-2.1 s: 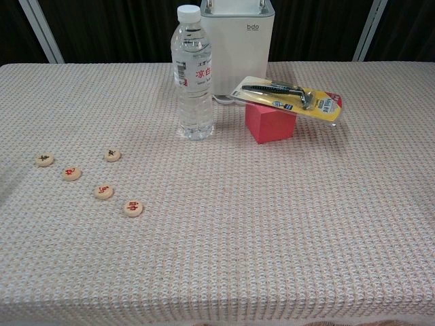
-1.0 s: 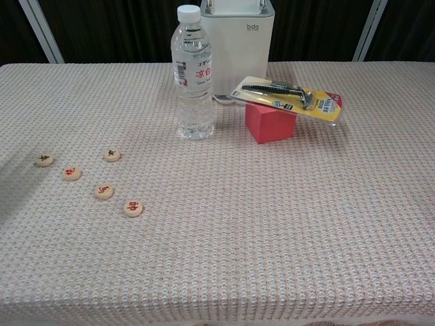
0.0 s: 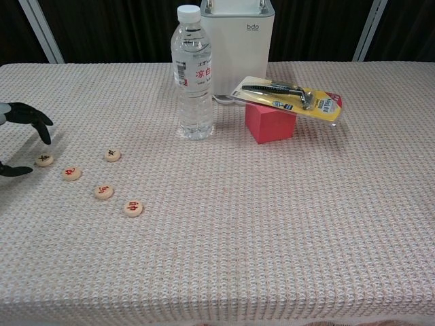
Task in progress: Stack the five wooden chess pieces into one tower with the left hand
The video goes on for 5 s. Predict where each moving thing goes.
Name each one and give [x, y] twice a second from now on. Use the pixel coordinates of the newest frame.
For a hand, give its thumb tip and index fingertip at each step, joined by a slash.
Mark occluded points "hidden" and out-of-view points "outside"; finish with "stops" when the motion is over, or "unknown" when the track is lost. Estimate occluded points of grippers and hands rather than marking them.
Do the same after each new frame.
wooden chess piece with black character: [45, 160] [45, 160] [44, 159] [60, 156] [89, 150] [104, 150] [109, 151] stops
left robot hand: [32, 170]/[49, 143] [38, 168]/[52, 149] [44, 167]/[53, 153] [61, 163]/[68, 150] [89, 158]/[96, 144] [104, 157]/[111, 145] [109, 159]/[116, 147] [109, 158]/[116, 145] [109, 158]/[118, 143] [80, 154]/[93, 136] [48, 169]/[62, 151]

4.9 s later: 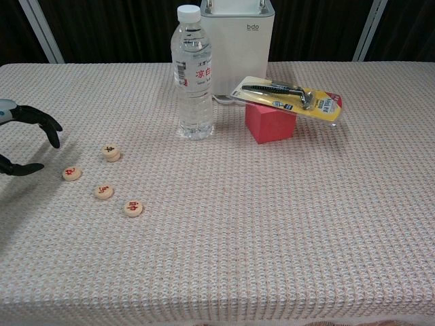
wooden chess piece with red character: [71, 174] [71, 174] [71, 174] [71, 170] [75, 152] [98, 145] [106, 148] stops
left robot hand: [43, 166]/[58, 147] [64, 182]/[77, 163] [70, 183]/[79, 167] [71, 178]/[76, 164] [75, 160]/[80, 145] [98, 153]/[103, 139] [106, 156]/[111, 142] [107, 155]/[112, 141] [105, 154]/[114, 139] [86, 144]/[99, 123] [61, 163]/[72, 144]

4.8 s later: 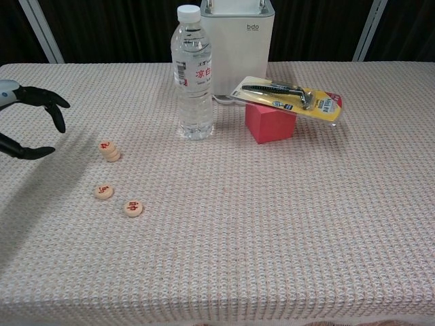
wooden chess piece with red character: [103, 192] [103, 192] [103, 192] [103, 192] [102, 194] [99, 179] [98, 149] [102, 141] stops
left robot hand: [54, 149]/[63, 132] [70, 183]/[84, 163] [89, 197]/[108, 176] [96, 201]/[115, 180] [97, 203]/[111, 185] [96, 188]/[107, 171] [95, 158]/[105, 142] [99, 149]/[107, 134] [101, 150]/[108, 136] stops

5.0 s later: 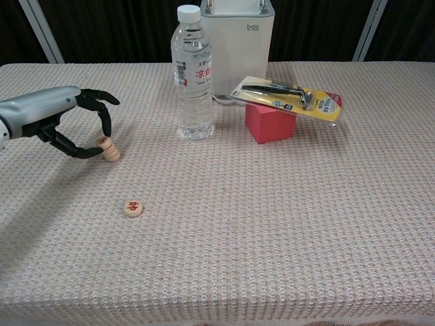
wooden chess piece with red character: [133, 209] [133, 209] [133, 209] [133, 209] [133, 209] [133, 209] [133, 209] [131, 208] [128, 207] [111, 180] [82, 141]
left robot hand: [103, 150]/[108, 137] [102, 151]/[113, 133] [101, 149]/[115, 128] [91, 159]/[109, 133] [82, 196]/[105, 164] [102, 222]/[127, 190] [122, 223]/[146, 193] [129, 220]/[145, 196] [129, 218]/[136, 200] [113, 192]/[120, 173] [84, 151]/[91, 135]

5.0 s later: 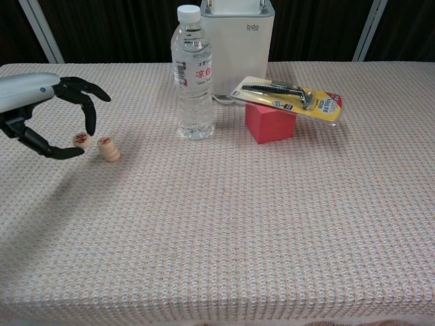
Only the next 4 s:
wooden chess piece with red character: [82, 141] [93, 139] [102, 137] stops
left robot hand: [84, 151]/[91, 135] [94, 147]/[102, 134] [103, 145]/[110, 132] [105, 146]/[111, 133] [105, 147]/[111, 134] [102, 145]/[114, 129] [89, 148]/[109, 123] [81, 156]/[106, 128] [83, 160]/[106, 134]

